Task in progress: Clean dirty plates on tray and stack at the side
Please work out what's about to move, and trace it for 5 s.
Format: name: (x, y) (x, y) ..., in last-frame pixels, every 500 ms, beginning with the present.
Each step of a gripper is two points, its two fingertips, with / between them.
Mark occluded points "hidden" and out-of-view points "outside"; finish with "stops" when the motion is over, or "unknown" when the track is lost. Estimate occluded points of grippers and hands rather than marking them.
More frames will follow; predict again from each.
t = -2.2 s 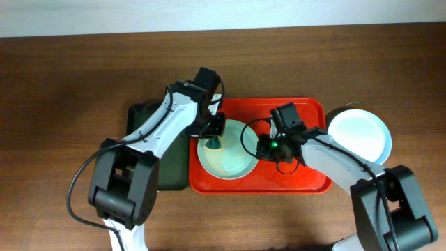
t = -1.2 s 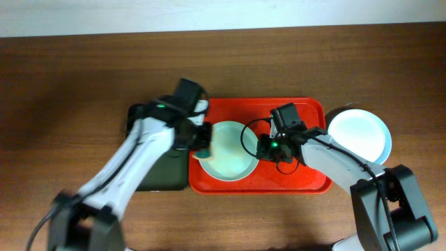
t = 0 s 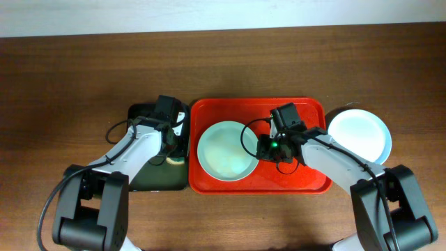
green and yellow sponge: (176, 157) (179, 158) (156, 153) stops
pale green plate: (228, 151) (228, 151) (228, 151) (228, 151) (228, 151) (228, 151) (228, 151) (213, 145) (198, 140) (182, 138) (173, 134)
robot's left gripper: (179, 150)/(179, 150) (183, 152)/(183, 152) (159, 148)/(159, 148) (155, 154)/(157, 154) (137, 140)/(147, 137) (102, 139)/(136, 125) (102, 139)/(136, 125) (102, 139)/(136, 125) (102, 139)/(136, 125) (102, 139)/(136, 125) (94, 135)/(127, 118)
robot's right gripper: (259, 153)/(259, 153) (259, 153)/(259, 153) (259, 153)/(259, 153) (259, 153)/(259, 153) (259, 153)/(260, 154) (257, 153)/(261, 154) (257, 153)/(261, 154) (258, 156)/(259, 156) (256, 131)/(256, 131) (216, 139)/(216, 139) (203, 142)/(204, 142)

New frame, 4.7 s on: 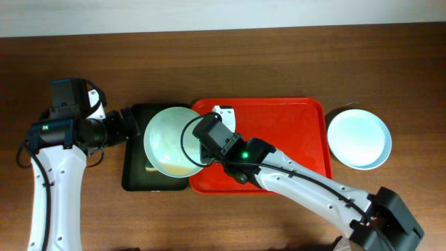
pale green plate: (176, 142) (171, 131) (165, 122) (159, 116) (153, 110) (152, 107) (165, 115) (184, 124) (252, 122) (337, 131) (363, 140)
robot's left gripper: (102, 139)/(136, 125) (63, 149)/(92, 123) (56, 156)/(84, 128) stops
robot's right gripper: (211, 141)/(211, 141) (202, 134)/(202, 134) (202, 115)/(203, 114) (191, 99)/(191, 99) (162, 102)/(162, 102) (171, 99)/(172, 99) (185, 106)/(185, 106) (210, 130)/(210, 130) (291, 128)/(291, 128) (377, 157)/(377, 158) (388, 163)/(389, 164)

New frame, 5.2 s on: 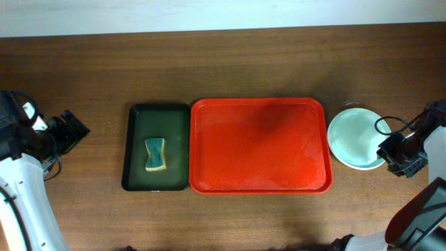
robot's right gripper: (378, 158)/(387, 167) (300, 143)/(331, 145) (298, 144)/(328, 144) (301, 137)/(332, 138) (314, 133)/(355, 126) (324, 174)/(369, 161) (339, 156)/(391, 142) (310, 148)/(351, 138) (300, 157)/(336, 148) stops

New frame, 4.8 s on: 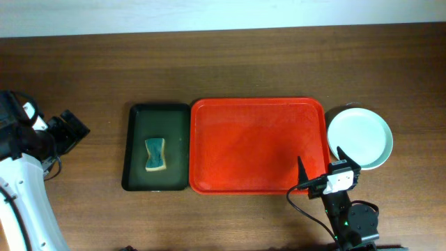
robot's left gripper: (56, 156)/(84, 128) (56, 156)/(84, 128) (59, 149)/(91, 123) (80, 150)/(123, 137) (63, 145)/(111, 140) (30, 185)/(92, 201) (67, 168)/(118, 180) (107, 149)/(144, 151) (117, 158)/(155, 160) stops

